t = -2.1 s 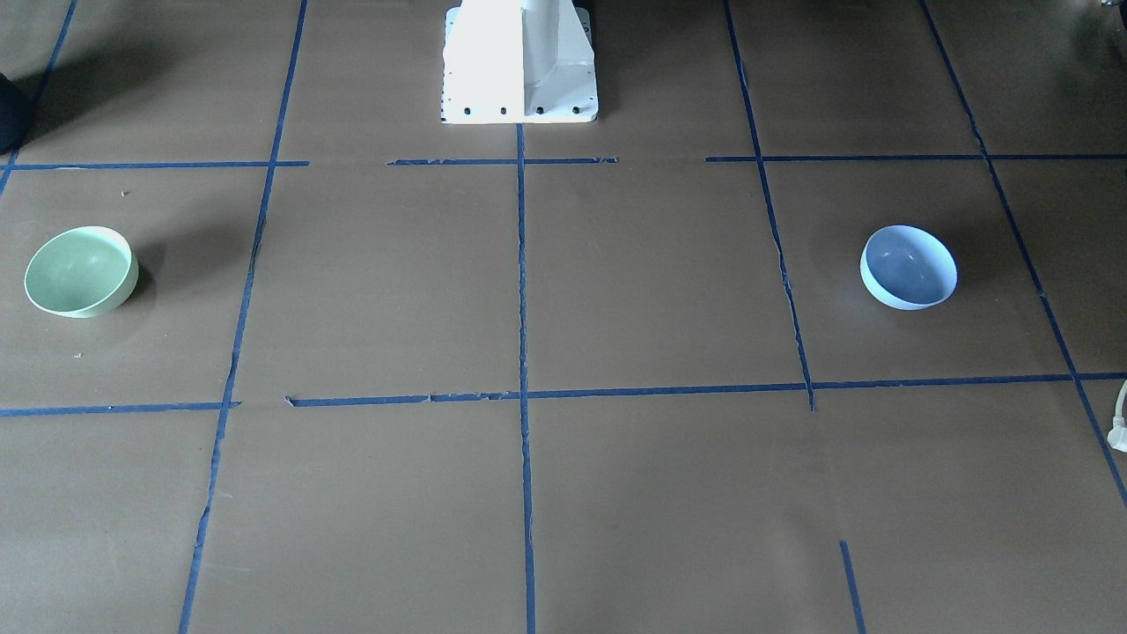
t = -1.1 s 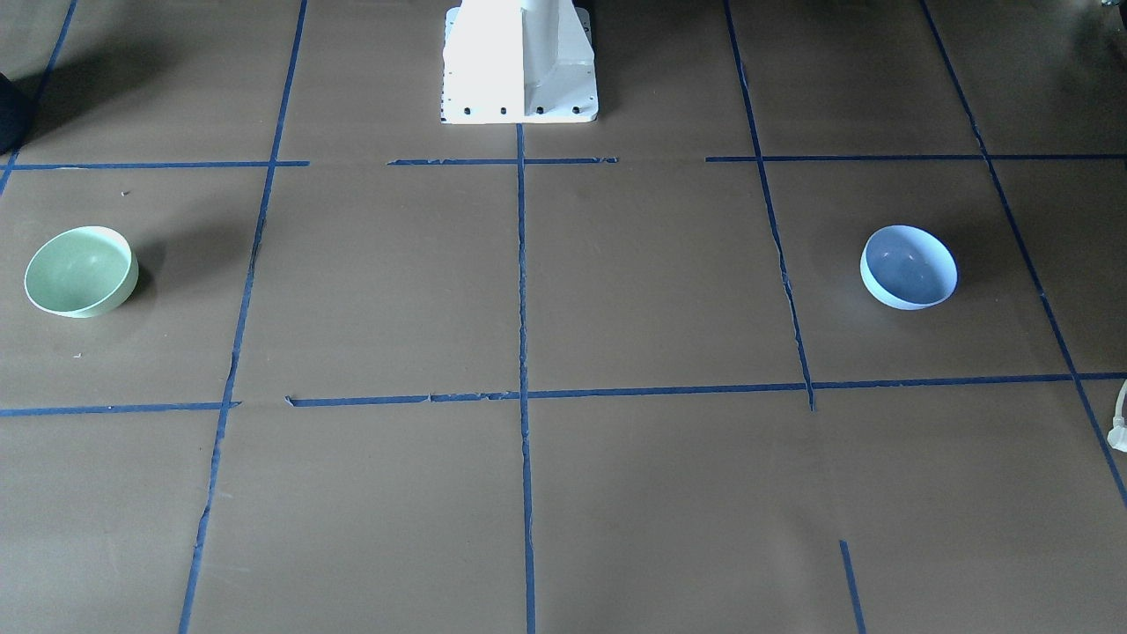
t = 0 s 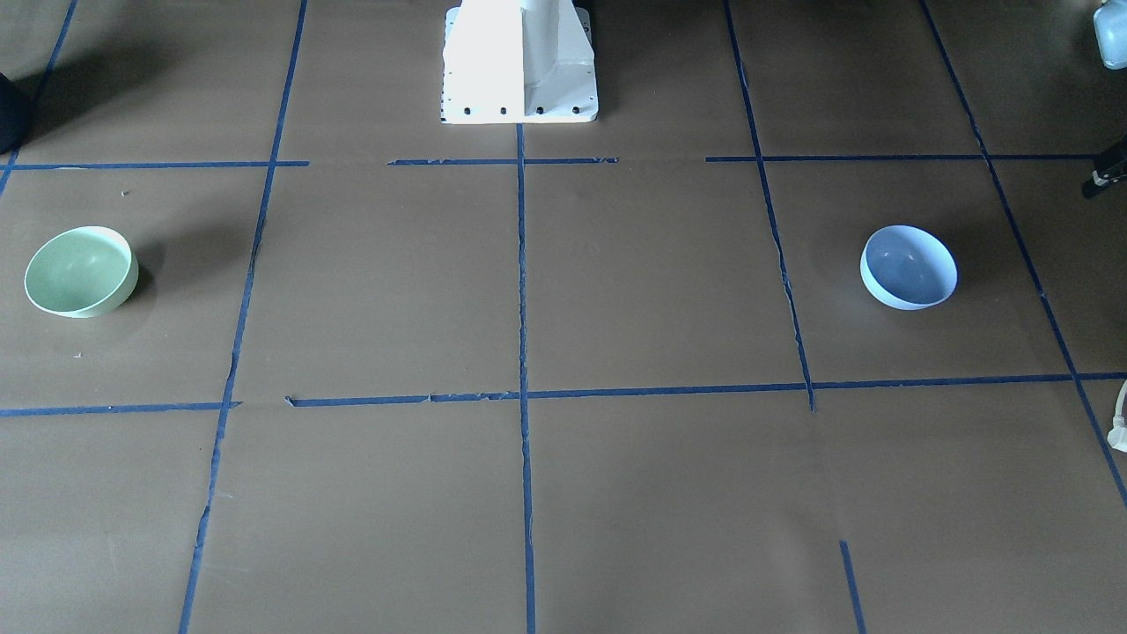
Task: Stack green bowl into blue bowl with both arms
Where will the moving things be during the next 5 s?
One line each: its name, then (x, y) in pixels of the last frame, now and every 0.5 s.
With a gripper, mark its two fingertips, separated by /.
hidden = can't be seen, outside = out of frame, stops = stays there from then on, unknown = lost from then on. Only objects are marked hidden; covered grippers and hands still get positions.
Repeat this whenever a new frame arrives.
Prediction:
blue bowl: (909, 268) (909, 268) (909, 268) (845, 268) (717, 269) (601, 265) (521, 249) stops
robot's left gripper: outside/(1080, 197) (1030, 241)/(978, 238) (983, 266)/(935, 262) (943, 277)/(909, 274) (824, 294)/(822, 294) (603, 264)/(600, 264) (550, 253)/(547, 253) (552, 252)/(549, 252) (559, 253)/(555, 253) (585, 244)/(546, 242) (610, 208)/(557, 199)

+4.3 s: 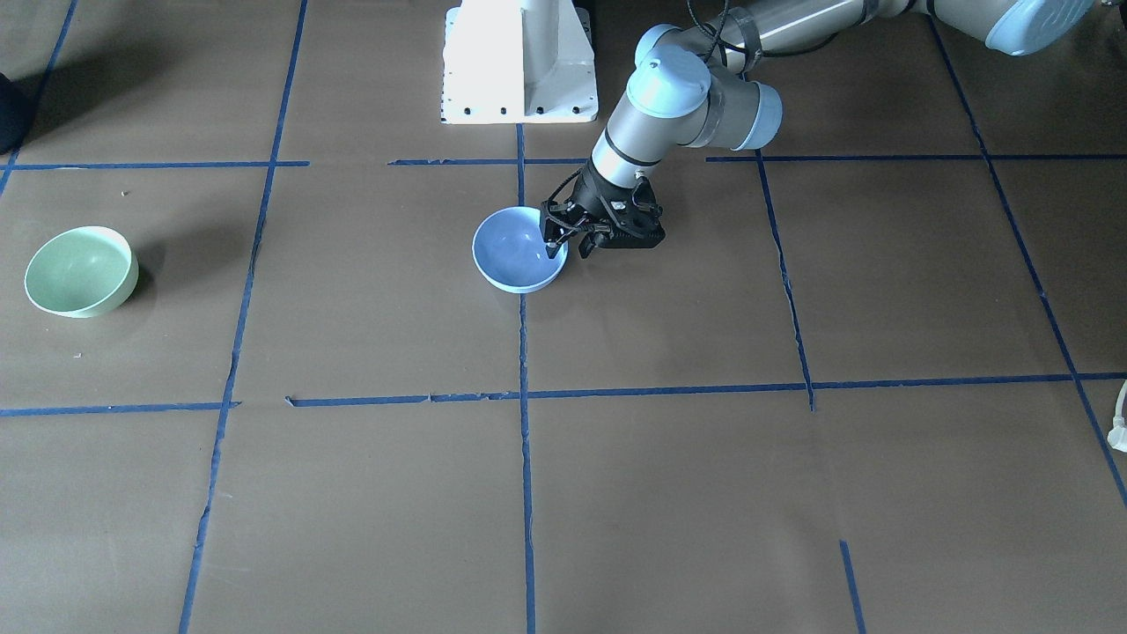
green bowl: (81, 271) (81, 271) (81, 271) (102, 266) (200, 239) (299, 212) (387, 206) (472, 208) (539, 211) (533, 221) (528, 231)
robot's left gripper: (573, 256)/(552, 256) (604, 215)/(550, 206) (617, 207)/(563, 198) (618, 207)/(564, 199) (618, 202)/(564, 191) (639, 181)/(584, 163) stops
robot's right gripper: outside outside (35, 281)/outside (89, 293)/(37, 303) (98, 281)/(90, 284) (239, 234)/(235, 236) (449, 219)/(444, 220) (515, 214)/(511, 214) (510, 224)/(505, 224) (504, 232)/(500, 232) (499, 235)/(494, 235)

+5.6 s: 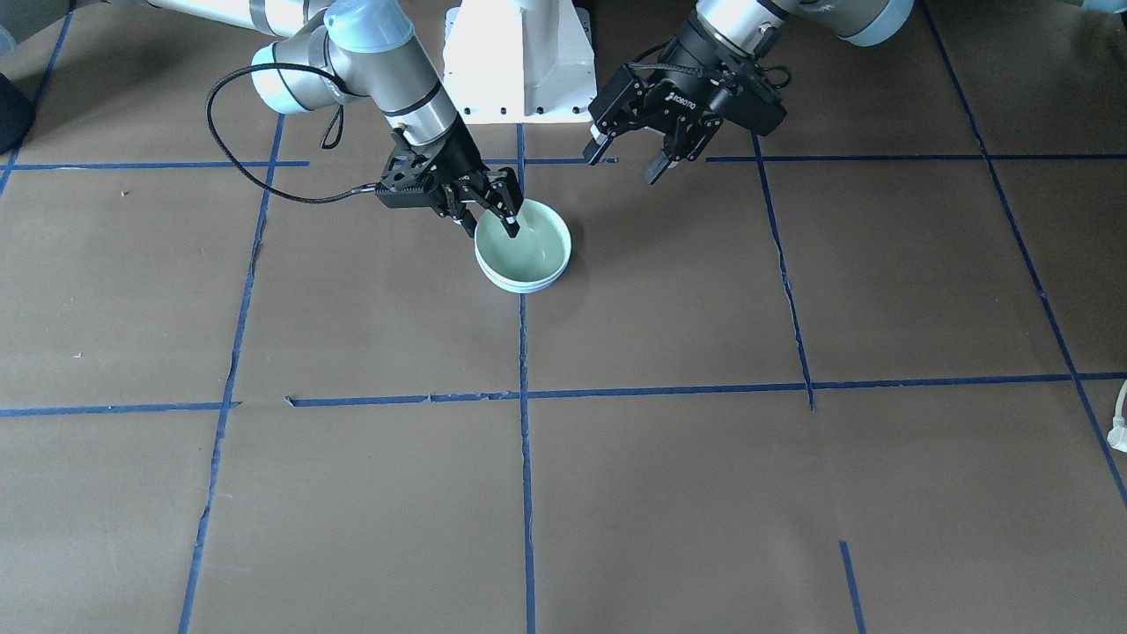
robot's left gripper: (644, 181)/(590, 163) (647, 183)/(593, 164) (726, 209)/(670, 194) (904, 229)/(841, 213) (1119, 232)/(1048, 211) outside/(1106, 188) outside/(1098, 173) stops
robot's right gripper: (514, 231)/(479, 233) (429, 220)/(377, 218) (196, 251)/(132, 254) outside outside outside outside outside outside outside outside

